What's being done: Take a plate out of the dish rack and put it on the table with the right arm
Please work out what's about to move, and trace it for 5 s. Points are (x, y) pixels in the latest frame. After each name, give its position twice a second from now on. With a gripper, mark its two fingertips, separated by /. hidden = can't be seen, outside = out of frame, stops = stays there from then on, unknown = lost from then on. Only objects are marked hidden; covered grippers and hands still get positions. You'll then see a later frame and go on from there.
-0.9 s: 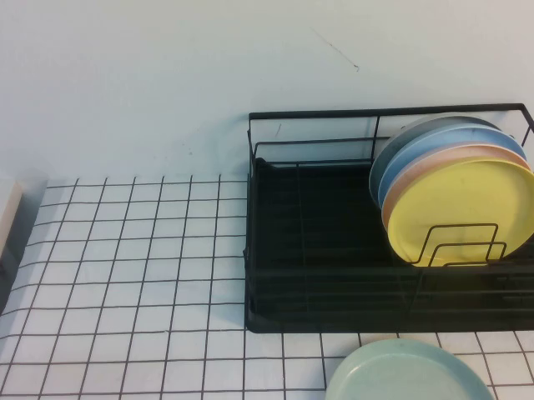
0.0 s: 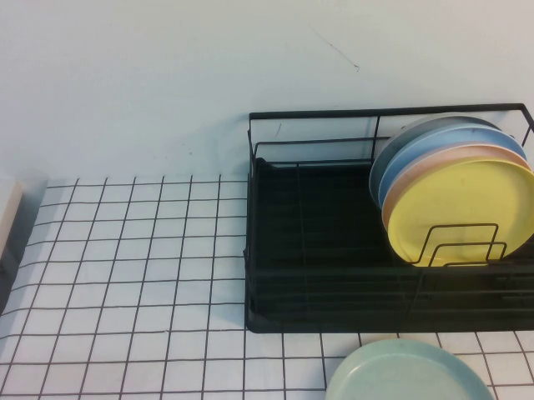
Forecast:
yellow plate: (463, 213) (463, 213) (463, 213) (463, 213) (463, 213) (463, 213) (463, 213) (464, 207) (470, 177) (476, 147) (457, 329)

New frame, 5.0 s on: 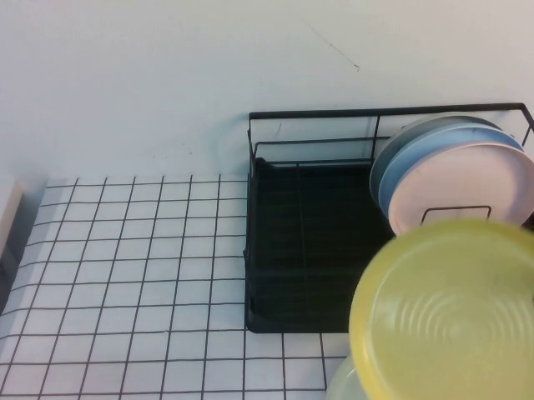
yellow plate: (458, 326) (439, 369) (430, 386) (416, 397) (411, 398) stops
right gripper: outside (493, 365)/(499, 379) (483, 362)/(489, 377) (506, 324)/(521, 375) outside outside outside outside outside outside outside

